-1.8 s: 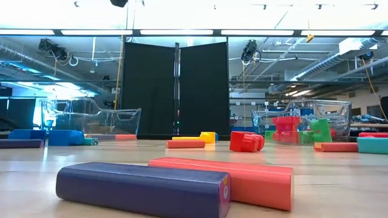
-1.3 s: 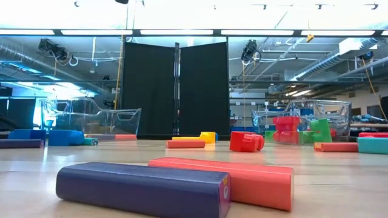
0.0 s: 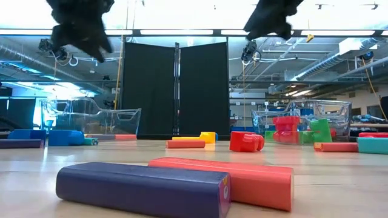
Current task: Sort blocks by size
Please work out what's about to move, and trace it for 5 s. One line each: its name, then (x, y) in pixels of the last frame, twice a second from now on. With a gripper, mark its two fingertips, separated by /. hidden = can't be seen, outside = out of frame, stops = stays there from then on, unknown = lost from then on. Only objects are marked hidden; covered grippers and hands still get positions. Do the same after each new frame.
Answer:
purple rectangular block: (19, 144) (19, 144) (21, 143) (31, 143) (39, 139) (91, 90) (102, 96) (101, 118) (100, 130) stops
robot's left gripper: (106, 60)/(112, 52) (47, 81)/(55, 79) (1, 130)/(7, 131) outside/(0, 152) (8, 144)/(10, 143) (78, 92)/(80, 89) (102, 79)/(104, 79) (89, 108)/(93, 107) (95, 103)/(106, 102) (102, 94)/(113, 92) (98, 93)/(109, 90)
robot's right gripper: (246, 32)/(248, 39) (226, 61)/(229, 68) (213, 53)/(216, 60) (211, 50)/(214, 58) (210, 49)/(213, 56) (210, 49)/(213, 56) (207, 46)/(210, 53) (199, 33)/(202, 42) (192, 24)/(198, 37) (179, 29)/(190, 38) (181, 72)/(194, 76)

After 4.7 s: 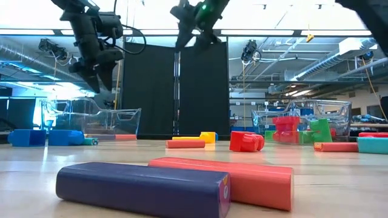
yellow toy brick: (207, 137) (207, 137) (210, 137) (212, 137) (214, 137) (227, 80) (239, 23) hidden hidden hidden hidden
robot's left gripper: (99, 93)/(110, 90) (98, 93)/(109, 90) (100, 92)/(110, 89) (101, 92)/(109, 89) (101, 92)/(109, 89) (100, 92)/(109, 89) (111, 87)/(117, 82) (137, 64)/(143, 53) (150, 41)/(154, 22) (157, 32)/(161, 10) (158, 31)/(162, 9)
robot's right gripper: (177, 50)/(188, 56) (190, 89)/(202, 91) (196, 114)/(212, 116) (199, 135)/(220, 134) (207, 136)/(216, 136) (213, 125)/(222, 124) (217, 28)/(225, 32) outside outside outside outside

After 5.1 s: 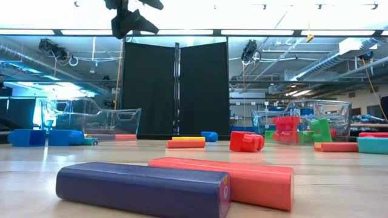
red toy brick: (375, 139) (375, 139) (375, 139) (375, 139) (369, 140) (368, 135) (336, 110) (297, 80) (284, 101) (284, 118) (284, 123)
teal rectangular block: (376, 145) (376, 145) (376, 145) (376, 145) (368, 148) (366, 151) stops
robot's left gripper: (158, 31)/(162, 9) (158, 32)/(163, 12) (158, 32)/(163, 12) (158, 32)/(163, 13) (158, 33)/(163, 14) (158, 34)/(163, 15) (158, 34)/(164, 18) (158, 37)/(165, 22) (158, 38)/(165, 24) (157, 40)/(163, 27) (157, 40)/(163, 28)
robot's right gripper: outside outside outside outside (384, 147)/outside outside (343, 69)/(351, 75) (288, 67)/(298, 69) (278, 108)/(288, 109) (277, 118)/(292, 119) (279, 109)/(289, 110)

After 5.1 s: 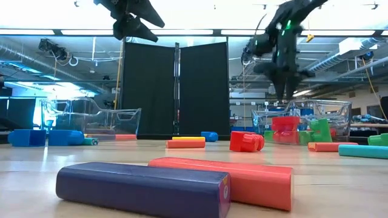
red rectangular block: (186, 144) (186, 144) (186, 144) (186, 144) (186, 144) (186, 144) (185, 129) (183, 110) (163, 111) (137, 118) (112, 125)
robot's left gripper: (158, 40)/(164, 27) (160, 36)/(165, 27) (159, 38)/(165, 28) (166, 74)/(170, 71) (191, 99)/(192, 99) (185, 145)/(189, 147) (185, 148)/(186, 149) (187, 121)/(189, 120) (149, 91)/(152, 90) (108, 104)/(112, 105) (102, 118)/(110, 118)
robot's right gripper: (280, 101)/(288, 102) (282, 53)/(282, 53) (331, 55)/(331, 55) (334, 59)/(333, 59) (329, 59)/(329, 60) (326, 54)/(325, 56) (323, 55)/(322, 56) (322, 54)/(322, 56) (322, 54)/(321, 55) (319, 51)/(319, 52) (309, 47)/(309, 48)

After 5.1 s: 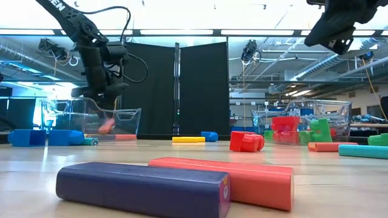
red rectangular block: (107, 126) (114, 131) (119, 136) (119, 136) (119, 136) hidden hidden hidden hidden (119, 136) (119, 136)
red rectangular block: (223, 182) (223, 182) (223, 182) (223, 182) (223, 182) (223, 182) (223, 182) (225, 181) (244, 165) (255, 103) (220, 65)
purple rectangular block: (144, 191) (144, 191) (144, 191) (144, 191) (144, 191) (133, 193) (122, 196) (117, 197) stops
robot's left gripper: (103, 118)/(110, 118) (110, 104)/(116, 104) (147, 69)/(148, 67) (176, 16)/(169, 7) (214, 56)/(203, 46) (218, 123)/(203, 117) (202, 176)/(178, 185) (210, 172)/(190, 181) (212, 169)/(201, 173) (267, 88)/(269, 79) (211, 60)/(213, 57)
robot's right gripper: (307, 45)/(306, 46) (301, 43)/(300, 44) (302, 42)/(302, 43) (306, 41)/(305, 42) (307, 41)/(306, 42) (309, 41)/(309, 42) (310, 41)/(309, 42) (310, 41)/(310, 42) (310, 41)/(310, 42) (319, 37)/(318, 38) (322, 34)/(321, 36)

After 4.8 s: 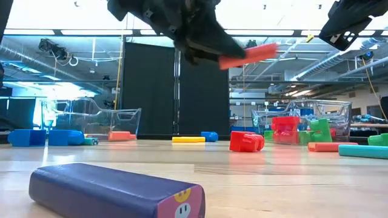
red rectangular block: (248, 56) (177, 79) (107, 101) (98, 125) (97, 131) stops
robot's left gripper: (243, 60)/(245, 54) (162, 76)/(164, 74) (105, 102)/(110, 101) (93, 126)/(99, 125) (97, 122)/(103, 123) (100, 119)/(107, 119) (101, 118)/(110, 118) (111, 97)/(119, 98) (113, 91)/(121, 91) (109, 93)/(116, 93) (108, 93)/(116, 93)
robot's right gripper: (324, 34)/(324, 35) (311, 38)/(311, 39) (295, 44)/(295, 45) (280, 53)/(280, 53) (271, 44)/(271, 46) (267, 44)/(267, 46) (267, 45)/(267, 46) (250, 34)/(251, 36) (201, 36)/(202, 37) (183, 60)/(192, 64) (184, 79)/(201, 85)

